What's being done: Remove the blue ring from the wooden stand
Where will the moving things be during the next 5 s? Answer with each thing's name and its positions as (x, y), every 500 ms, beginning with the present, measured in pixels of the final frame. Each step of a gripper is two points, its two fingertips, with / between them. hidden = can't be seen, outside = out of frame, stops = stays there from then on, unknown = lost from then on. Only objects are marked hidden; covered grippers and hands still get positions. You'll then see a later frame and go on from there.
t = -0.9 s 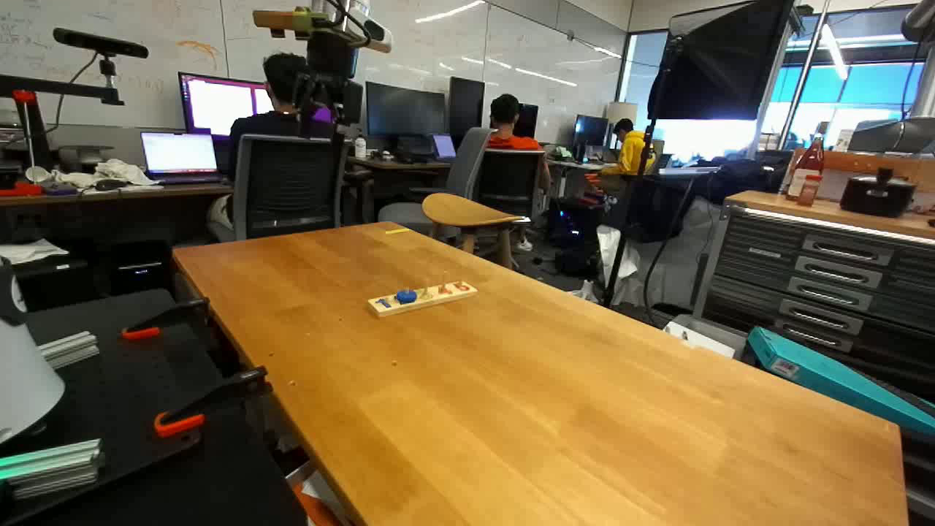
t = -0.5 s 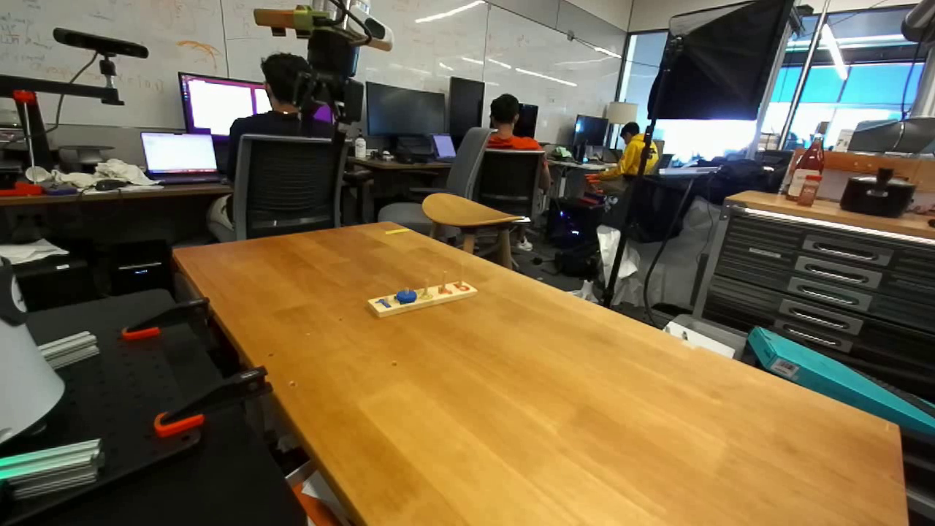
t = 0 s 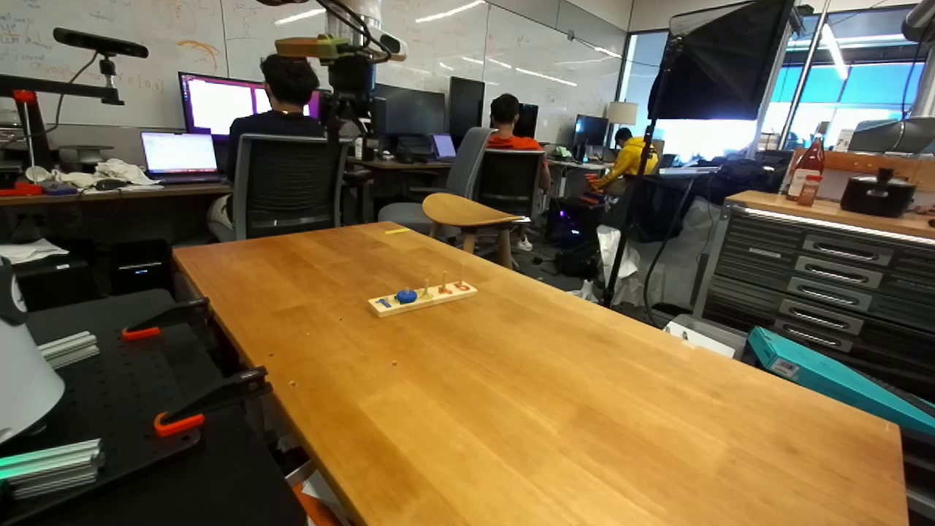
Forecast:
blue ring: (406, 297) (406, 297) (406, 297) (406, 297) (406, 297) (406, 297) (407, 295) (428, 270) (469, 272) (453, 333) (451, 338)
gripper: (365, 160)/(333, 154) (433, 225)/(402, 217) (431, 258)/(401, 249) (424, 284)/(394, 272) (423, 300)/(394, 287) (418, 300)/(402, 293) (418, 299)/(404, 293) (433, 280)/(420, 274) (482, 270)/(468, 265) (469, 337)/(454, 328) (451, 299)/(421, 286)

